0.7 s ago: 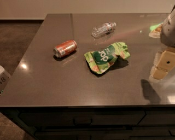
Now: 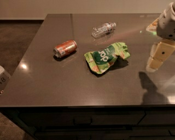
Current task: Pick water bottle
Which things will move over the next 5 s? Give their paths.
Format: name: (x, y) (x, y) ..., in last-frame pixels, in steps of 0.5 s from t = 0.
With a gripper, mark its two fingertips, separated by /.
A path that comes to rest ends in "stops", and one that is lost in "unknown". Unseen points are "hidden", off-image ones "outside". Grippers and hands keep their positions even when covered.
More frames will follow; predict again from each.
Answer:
green chip bag: (107, 57) (107, 57) (107, 57) (107, 57) (106, 57) (105, 57) (104, 56) (104, 55) stops
robot gripper: (150, 71)/(147, 29) (141, 60)/(138, 24) (133, 51)/(130, 20) (129, 47)/(125, 17) (124, 44)/(118, 15) (119, 43)/(111, 13) (116, 42)/(107, 12) (114, 42)/(103, 12) (116, 42)/(103, 13) (115, 42)/(101, 13) (113, 40)/(96, 13)

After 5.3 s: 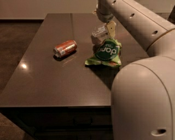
clear plastic water bottle: (104, 30) (104, 30) (104, 30) (104, 30) (104, 30) (104, 30) (103, 30) (102, 28) (101, 25) (98, 22) (94, 23)
robot gripper: (112, 38)/(93, 13) (111, 37)/(90, 15) (110, 36)/(87, 18) (110, 37)/(85, 20) (110, 38)/(85, 21) (109, 38)/(86, 23) (105, 36)/(89, 26) (102, 34)/(91, 27) (100, 31)/(90, 25) (98, 29)/(88, 21) (95, 30)/(84, 21)

